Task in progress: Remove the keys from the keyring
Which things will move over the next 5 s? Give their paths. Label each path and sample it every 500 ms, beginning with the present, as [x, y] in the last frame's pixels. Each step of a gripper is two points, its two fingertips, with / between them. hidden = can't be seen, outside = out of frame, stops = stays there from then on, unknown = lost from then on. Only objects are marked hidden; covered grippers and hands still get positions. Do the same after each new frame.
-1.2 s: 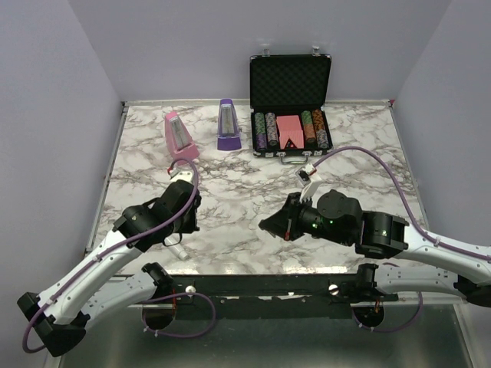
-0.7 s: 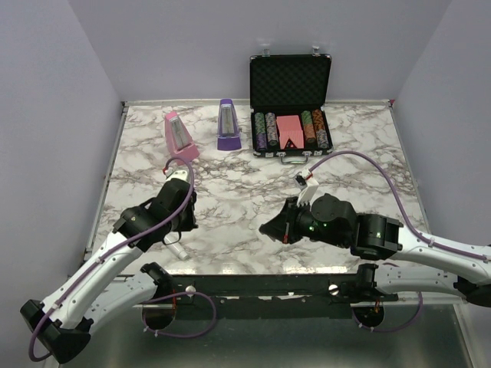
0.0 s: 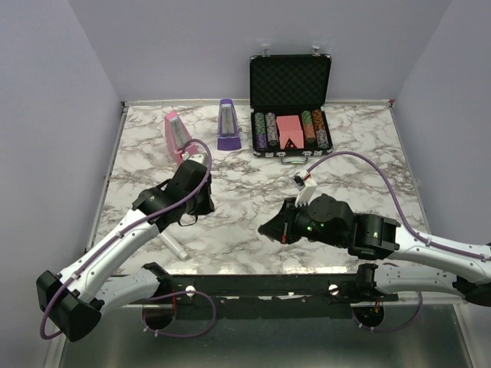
red key tag: hidden [224, 208] [238, 216] stops
robot's left gripper: [213, 205]/[213, 205] [218, 195]/[224, 194] [205, 197]/[228, 196] [181, 208]/[204, 210] [168, 217]/[190, 221] stops
robot's right gripper: [260, 227]/[260, 227] [262, 227]/[262, 227] [263, 226]/[263, 226] [266, 218]/[266, 218] [270, 197]/[270, 197] [272, 195]/[272, 195] [268, 194]/[276, 192] [256, 198]/[286, 191] [270, 196]/[300, 192] [292, 193]/[320, 194] [339, 188]/[358, 193]

